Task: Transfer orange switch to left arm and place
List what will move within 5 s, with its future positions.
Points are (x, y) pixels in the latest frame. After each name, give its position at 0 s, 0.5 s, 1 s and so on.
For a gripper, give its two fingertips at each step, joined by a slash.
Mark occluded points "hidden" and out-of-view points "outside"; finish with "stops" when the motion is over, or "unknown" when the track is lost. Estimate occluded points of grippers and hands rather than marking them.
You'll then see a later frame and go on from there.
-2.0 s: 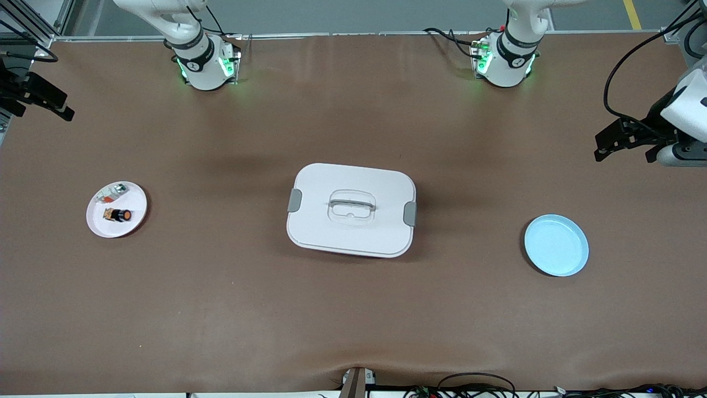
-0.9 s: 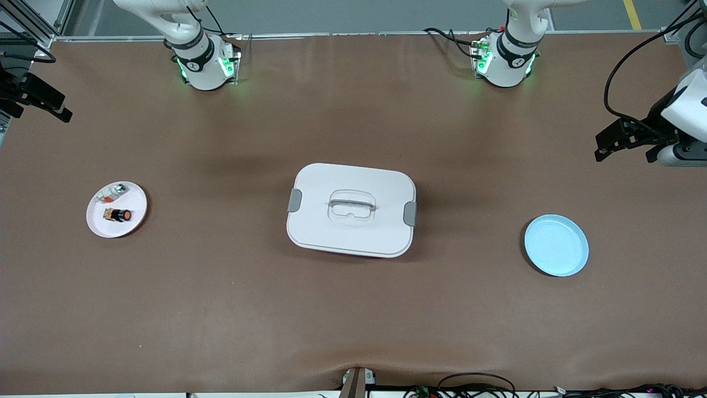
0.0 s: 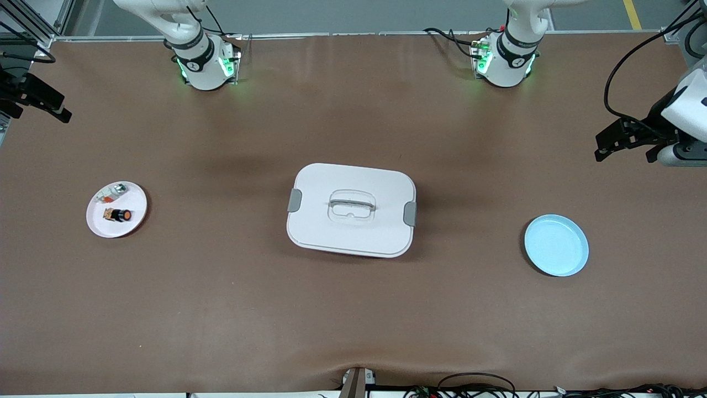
robot's right gripper: (22, 115)/(68, 119) (22, 115)/(68, 119) (19, 116)/(65, 120) (18, 118)/(63, 122) (19, 140)/(62, 147) (31, 178)/(68, 185) (57, 200)/(88, 206) (79, 211)/(108, 215) (96, 210)/(123, 212) (97, 210)/(124, 212) (102, 213)/(128, 214)

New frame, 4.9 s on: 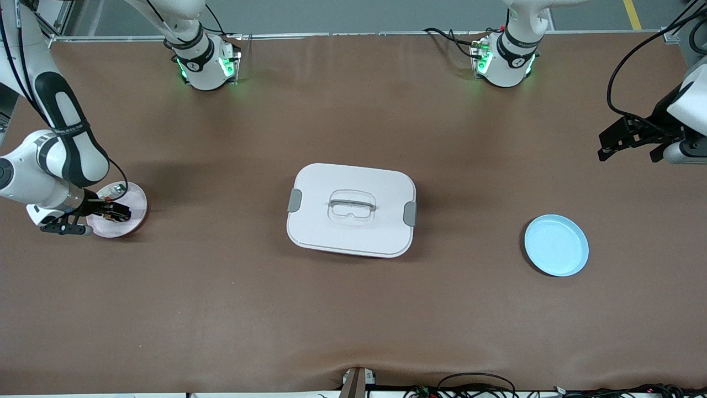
orange and black switch: (117, 216) (117, 216) (117, 216) (106, 212) (116, 207) (152, 200) (218, 184) (271, 182) (304, 195) (323, 206) (330, 211)
robot's left gripper: (601, 158)/(649, 159) (601, 158)/(649, 159) (602, 158)/(650, 159) (596, 157)/(642, 159) (573, 150)/(614, 157) (523, 140)/(553, 154) (446, 157)/(476, 168) (382, 178)/(412, 186) (345, 187)/(375, 196) (330, 195)/(362, 209) (328, 214)/(359, 229)
robot's right gripper: (101, 213)/(128, 214) (104, 213)/(131, 215) (109, 214)/(128, 216) (95, 210)/(114, 213) (107, 200)/(126, 209) (148, 192)/(164, 206) (224, 171)/(239, 192) (276, 169)/(286, 195) (312, 183)/(318, 212) (335, 196)/(340, 226) (340, 201)/(344, 232)

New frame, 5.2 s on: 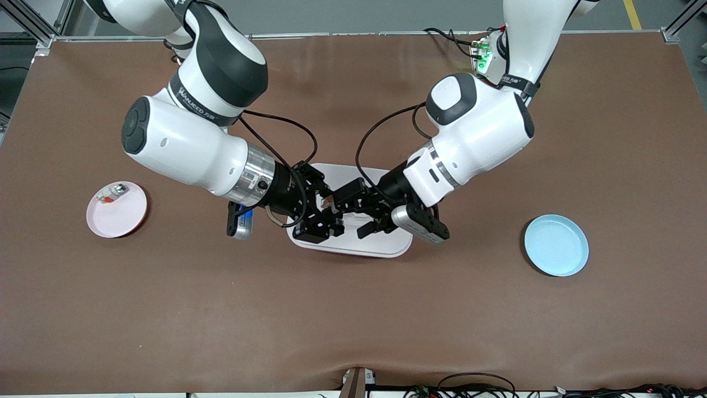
orange and black switch: (330, 211) (335, 214) (336, 224) (338, 228) (350, 225) (402, 209) (462, 182) (524, 162) (588, 166) (633, 172) (627, 193)
robot's left gripper: (325, 219)/(356, 234) (320, 221)/(347, 234) (324, 228)/(336, 234) (326, 230)/(337, 235) (333, 228)/(344, 234) (389, 209)/(401, 216) (459, 184)/(473, 189) (514, 164)/(530, 166) (584, 171)/(599, 169) (626, 178)/(639, 173) (629, 206)/(634, 193)
robot's right gripper: (342, 200)/(345, 231) (347, 201)/(350, 233) (347, 211)/(349, 242) (342, 210)/(343, 248) (318, 212)/(325, 252) (234, 208)/(254, 238) (152, 199)/(181, 216) (99, 195)/(136, 202) (60, 186)/(100, 188) stops

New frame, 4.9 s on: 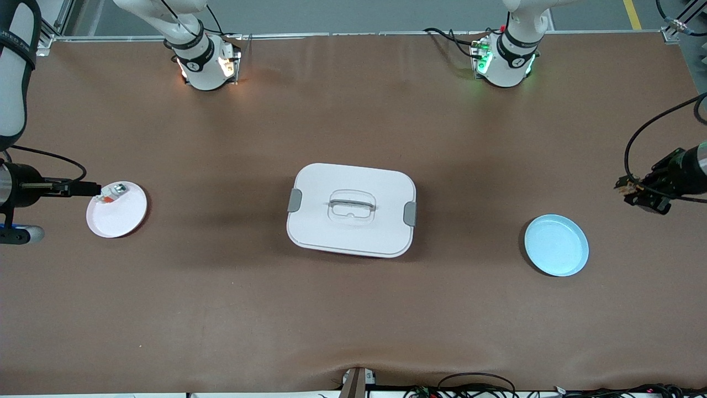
orange and black switch: (630, 191) (608, 211) (592, 221) (577, 231) (561, 241) stops
robot's left gripper: (629, 202)/(635, 190) (608, 220)/(610, 208) (591, 235)/(591, 223) (574, 245)/(574, 234) (562, 251)/(561, 240) (558, 250)/(558, 239) (557, 250)/(557, 239) (557, 248)/(556, 238) (559, 253)/(558, 234) (567, 258)/(569, 228) (547, 256)/(568, 234)
robot's right gripper: (57, 188)/(98, 190) (56, 187)/(98, 189) (25, 167)/(71, 170) (18, 163)/(66, 166) (26, 157)/(72, 160) (32, 143)/(77, 146) (33, 142)/(79, 145) stops

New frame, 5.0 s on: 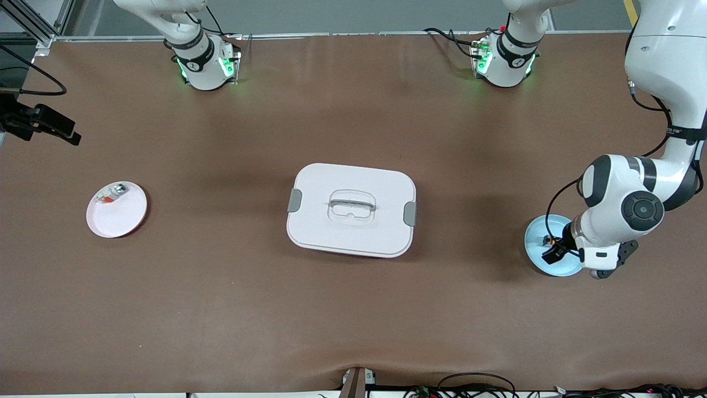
robot's left gripper: (547, 256)/(568, 235) (538, 254)/(566, 243) (537, 258)/(569, 255) (566, 246)/(603, 241) (583, 216)/(623, 210) (596, 192)/(640, 189) (595, 191)/(639, 188) (595, 191)/(639, 189) (593, 191)/(637, 189) (585, 190)/(629, 189) (581, 190)/(625, 188)
robot's right gripper: (33, 137)/(78, 141) (29, 133)/(74, 138) (21, 124)/(66, 129) (24, 124)/(69, 128) (27, 120)/(71, 125) stops

